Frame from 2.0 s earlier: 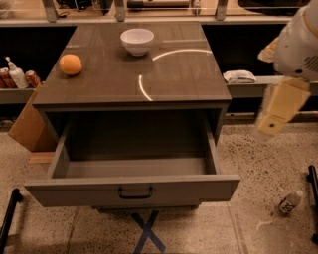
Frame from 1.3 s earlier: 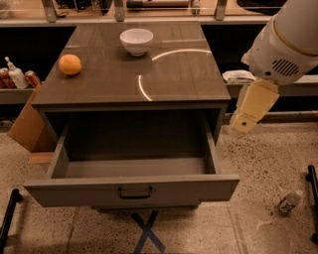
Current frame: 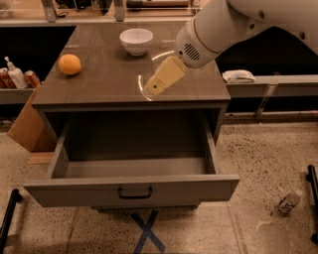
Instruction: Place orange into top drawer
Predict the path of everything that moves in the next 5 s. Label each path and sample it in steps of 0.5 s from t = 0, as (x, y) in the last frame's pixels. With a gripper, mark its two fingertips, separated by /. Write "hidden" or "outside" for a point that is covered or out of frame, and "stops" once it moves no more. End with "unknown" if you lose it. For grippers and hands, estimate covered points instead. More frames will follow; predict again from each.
robot gripper with yellow fingers: (146, 94)/(177, 48) (139, 92)/(167, 46) (129, 89)/(154, 44) (118, 87)/(139, 43) (109, 86)/(129, 41) (101, 85)/(118, 40) (89, 83)/(105, 40) (75, 78)/(92, 39) (66, 76)/(84, 39) (61, 75)/(79, 40) (56, 76)/(74, 42)

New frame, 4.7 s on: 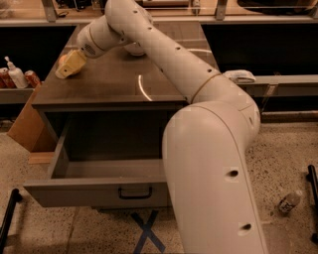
orange: (70, 65) (70, 65) (70, 65) (70, 65) (70, 65) (66, 67) (64, 68) (59, 60) (56, 60) (66, 73) (79, 87)
robot gripper with yellow fingers: (59, 75)/(77, 40) (55, 76)/(72, 43) (51, 77)/(67, 46) (51, 78)/(67, 47) (52, 77)/(67, 49) (53, 73)/(62, 56) (52, 71)/(60, 59) (46, 64)/(54, 49) (43, 64)/(52, 47) (52, 78)/(62, 60) (66, 92)/(77, 74)

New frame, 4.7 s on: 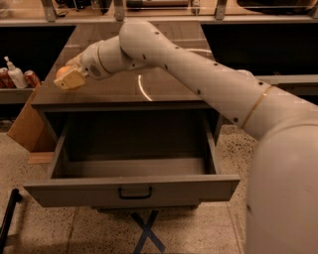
orange: (69, 78) (82, 89) (91, 97) (96, 103) (103, 118) (112, 133) (121, 141) (125, 141) (126, 141) (124, 141) (124, 144)
robot gripper with yellow fingers: (55, 83)/(66, 64) (68, 94)/(80, 76) (77, 101)/(89, 82) (80, 108)/(94, 89) (88, 122)/(101, 103) (98, 137)/(110, 119) (107, 144)/(117, 129) (112, 143)/(122, 131) (113, 142)/(123, 132) (111, 142)/(121, 134) (112, 144)/(122, 136)

